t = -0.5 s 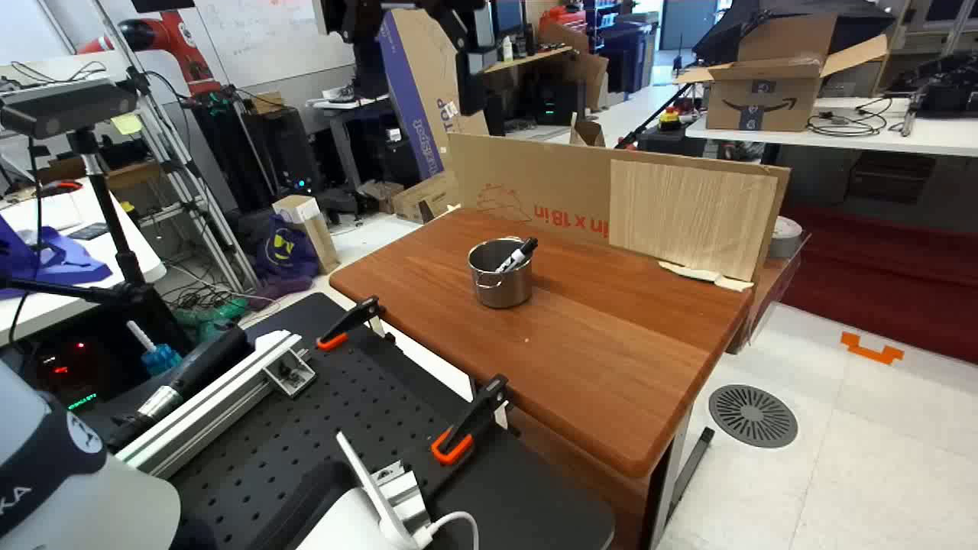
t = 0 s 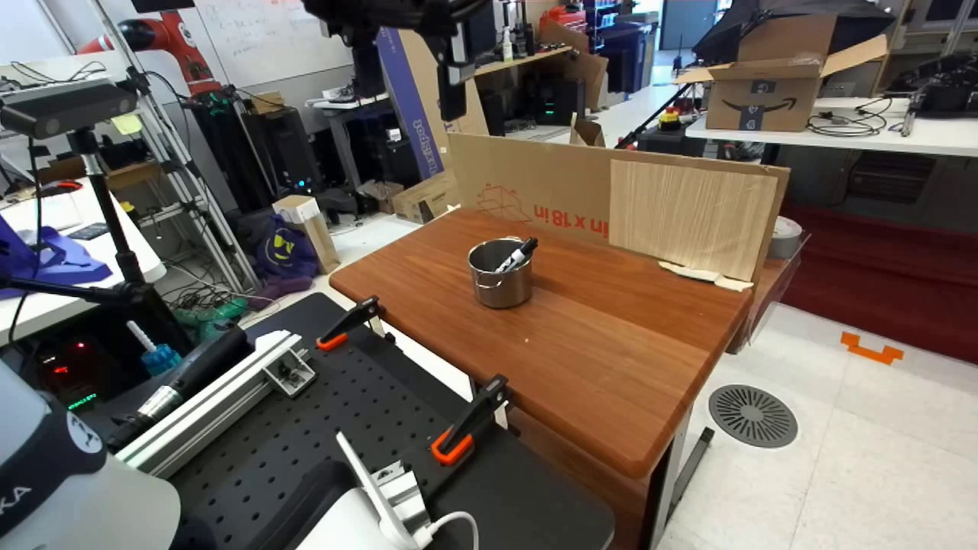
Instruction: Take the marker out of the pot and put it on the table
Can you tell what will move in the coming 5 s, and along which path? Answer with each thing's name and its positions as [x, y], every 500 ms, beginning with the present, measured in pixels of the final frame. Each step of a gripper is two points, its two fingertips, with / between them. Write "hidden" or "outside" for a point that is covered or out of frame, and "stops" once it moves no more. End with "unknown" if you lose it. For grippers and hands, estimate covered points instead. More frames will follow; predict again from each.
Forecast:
black and white marker: [510, 263] [510, 263] [510, 263] [510, 263] [510, 263] [510, 263] [511, 259] [512, 244] [510, 190] [471, 175] [455, 210]
black two-finger gripper: [454, 118]/[370, 95] [477, 158]/[417, 133] [501, 199]/[464, 171] [524, 234]/[503, 203] [534, 246]/[515, 215] [532, 250]/[518, 225] [530, 250]/[525, 240] [534, 226]/[529, 219] [531, 168]/[526, 161] [490, 152]/[485, 146] [475, 191]/[470, 186]

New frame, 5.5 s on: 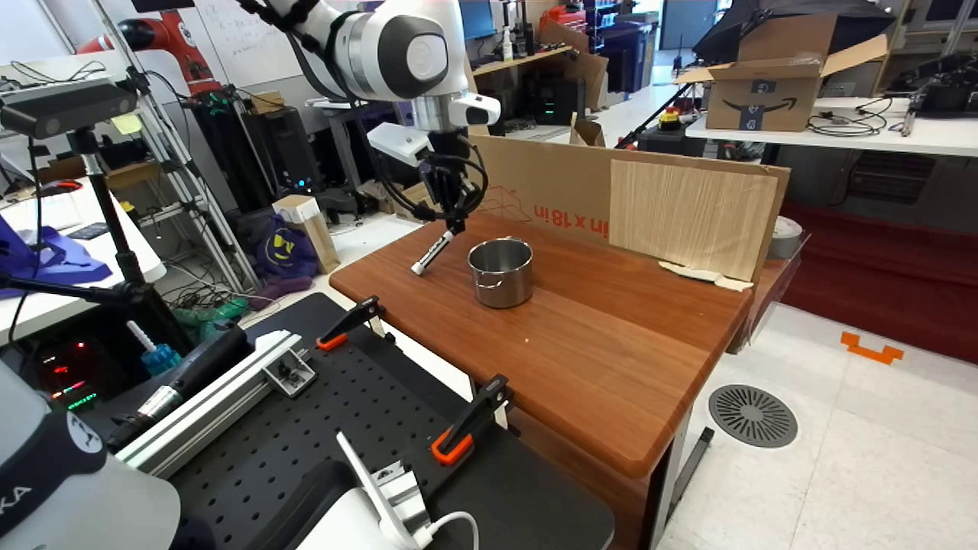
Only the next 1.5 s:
black and white marker: [437, 247] [451, 254] [456, 257] [462, 260]
black two-finger gripper: [458, 232]/[454, 229] [474, 246]/[469, 243] [484, 242]/[465, 238] [489, 237]/[454, 225]

